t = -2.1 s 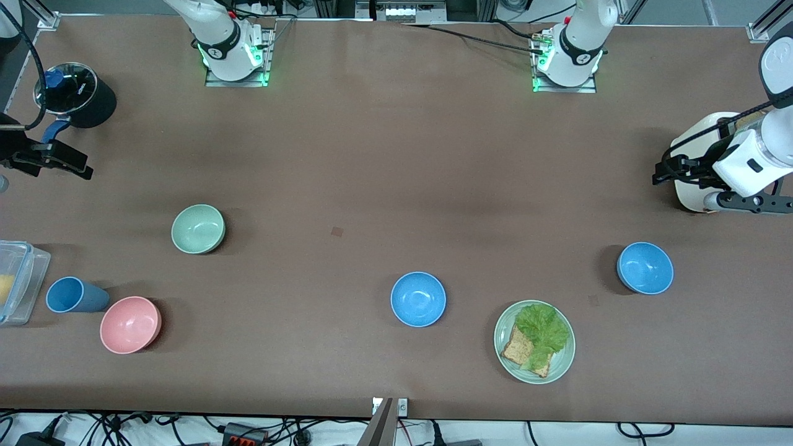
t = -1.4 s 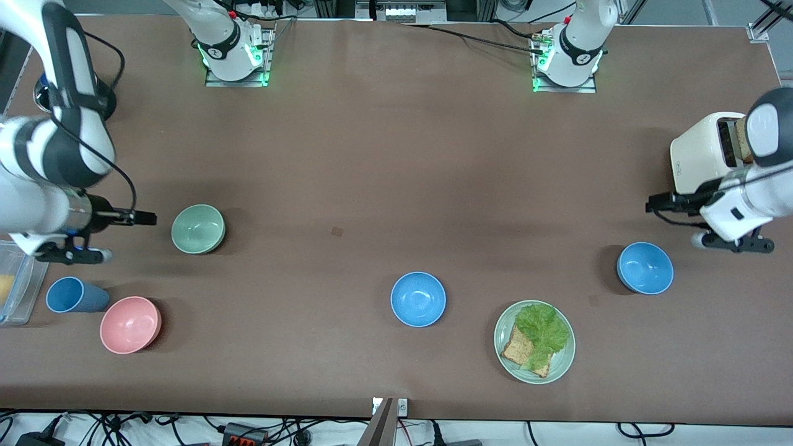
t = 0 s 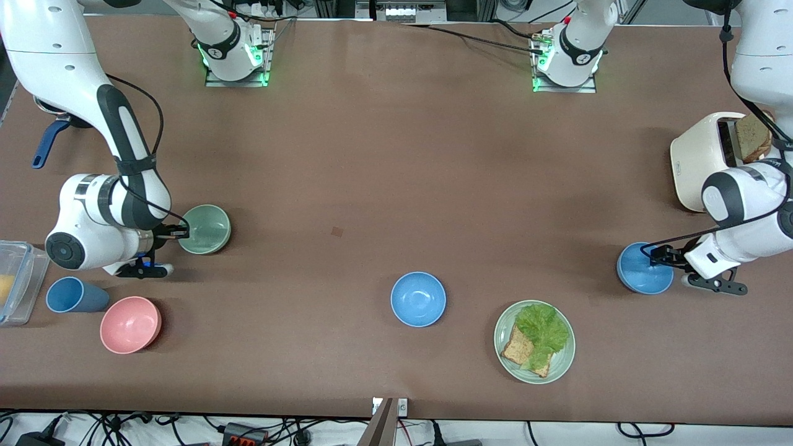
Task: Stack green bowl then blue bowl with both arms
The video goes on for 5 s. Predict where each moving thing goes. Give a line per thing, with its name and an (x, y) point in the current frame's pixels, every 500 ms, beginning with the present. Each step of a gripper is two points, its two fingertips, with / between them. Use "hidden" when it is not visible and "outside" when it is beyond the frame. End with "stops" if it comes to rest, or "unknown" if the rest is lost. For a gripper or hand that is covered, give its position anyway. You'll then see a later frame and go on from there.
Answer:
green bowl: (203, 229) (263, 217) (353, 197) (398, 195) (406, 195) stops
blue bowl: (646, 268) (644, 264) (639, 250) (637, 217) (610, 180) (527, 176) (456, 182) (420, 183) (408, 185) stops
robot's left gripper: (653, 264)/(685, 270) (658, 266)/(668, 268) (661, 262)/(662, 262) (664, 233)/(666, 233) (635, 176)/(637, 177) (549, 175)/(550, 175) (467, 181)/(469, 181) (445, 185)/(447, 185) (428, 188)/(430, 188) stops
robot's right gripper: (180, 228)/(184, 228) (236, 225)/(237, 225) (329, 199)/(330, 199) (380, 194)/(381, 193) (375, 194)/(390, 194) (311, 208)/(348, 215) (185, 227)/(222, 239) (116, 230)/(155, 239) (41, 221)/(89, 226) (28, 202)/(78, 205) (43, 180)/(92, 183)

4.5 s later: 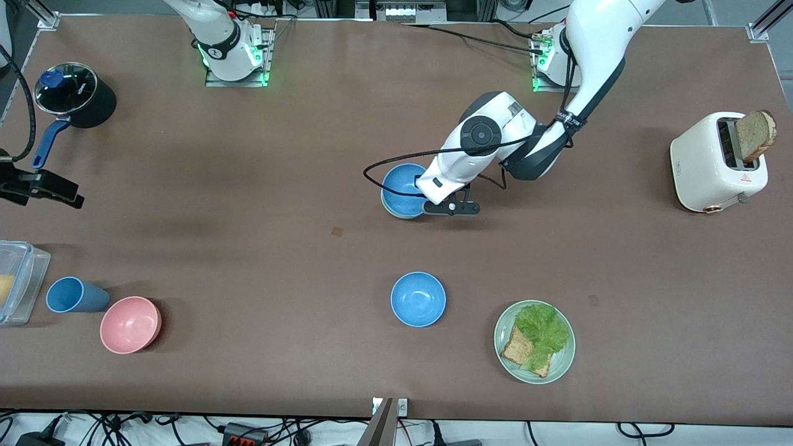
robot's left gripper: (431, 192)/(433, 192) (431, 192)/(432, 192) (426, 190)/(433, 191) (432, 203)/(449, 203) (475, 220)/(495, 222) (548, 236)/(574, 242) (625, 225)/(668, 230) (658, 192)/(704, 193) (650, 191)/(695, 192) (645, 188)/(690, 189) (642, 187)/(687, 189)
robot's right gripper: (29, 201)/(79, 204) (44, 178)/(93, 181) (47, 174)/(95, 176) stops

